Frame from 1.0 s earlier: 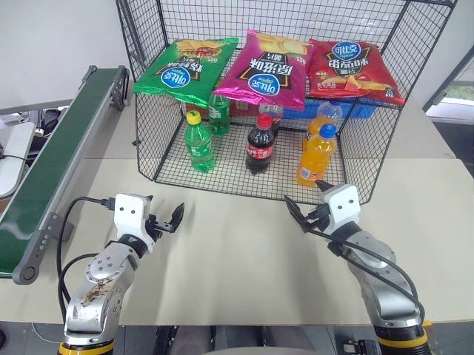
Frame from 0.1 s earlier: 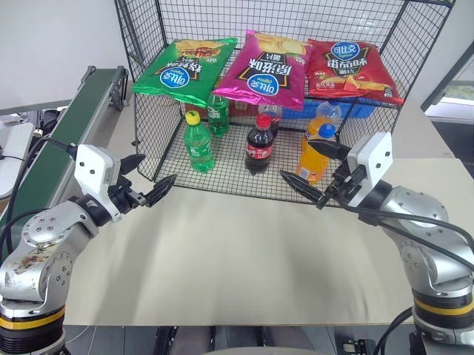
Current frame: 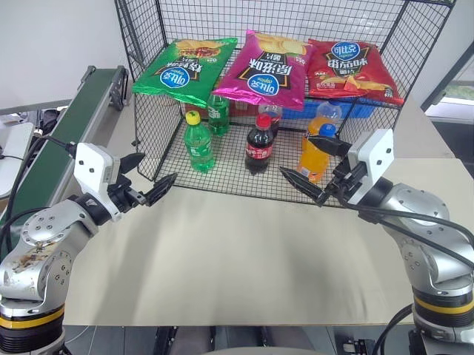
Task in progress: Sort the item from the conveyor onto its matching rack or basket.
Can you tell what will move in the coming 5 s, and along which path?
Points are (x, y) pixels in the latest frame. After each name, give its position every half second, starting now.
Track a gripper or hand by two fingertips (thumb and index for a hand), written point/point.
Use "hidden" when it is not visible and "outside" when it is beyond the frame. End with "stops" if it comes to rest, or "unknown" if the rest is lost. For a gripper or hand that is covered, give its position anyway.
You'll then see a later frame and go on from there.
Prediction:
green chip bag: (187, 69) (189, 67) (169, 50) (129, 72) (89, 94) (70, 116) (56, 143) (44, 166) (34, 184) (22, 204) (18, 194)
left gripper: (145, 154)/(177, 173) (138, 137)/(173, 154) (131, 137)/(167, 149) (116, 153)/(153, 163) (102, 169)/(140, 176) (54, 172)/(94, 166) (18, 193)/(39, 186) (1, 208)/(11, 199) (0, 215)/(5, 203) outside outside
right gripper: (307, 138)/(279, 167) (309, 129)/(279, 158) (307, 123)/(276, 152) (302, 119)/(271, 150) (296, 115)/(265, 148) (277, 112)/(250, 151) (258, 111)/(238, 154) (246, 113)/(229, 158) (245, 113)/(228, 159) (245, 113)/(226, 157) (245, 108)/(226, 151)
human hand: outside (165, 72)/(170, 92) (172, 43)/(169, 53) outside outside outside outside outside outside outside outside

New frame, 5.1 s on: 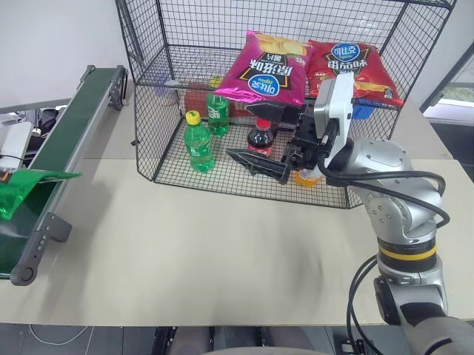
green chip bag: (18, 191) (80, 100) (156, 37) (164, 33) (162, 48) (169, 75) (184, 71) (191, 65) (196, 70) (190, 70) (186, 70)
left gripper: outside (80, 84)/(86, 75) (113, 6)/(117, 0) (136, 11)/(139, 4) (154, 40)/(158, 31) (158, 76)/(161, 67) (174, 75)/(177, 66) (183, 58)/(187, 44) (178, 68)/(186, 36) (146, 66)/(180, 56) (127, 65)/(177, 79)
right gripper: (245, 107)/(226, 150) (258, 74)/(233, 118) (267, 58)/(237, 103) (271, 61)/(238, 104) (272, 61)/(240, 105) (277, 64)/(245, 106) (279, 63)/(245, 103) (279, 62)/(245, 103) (279, 62)/(245, 103) (275, 65)/(242, 105) (273, 67)/(239, 107)

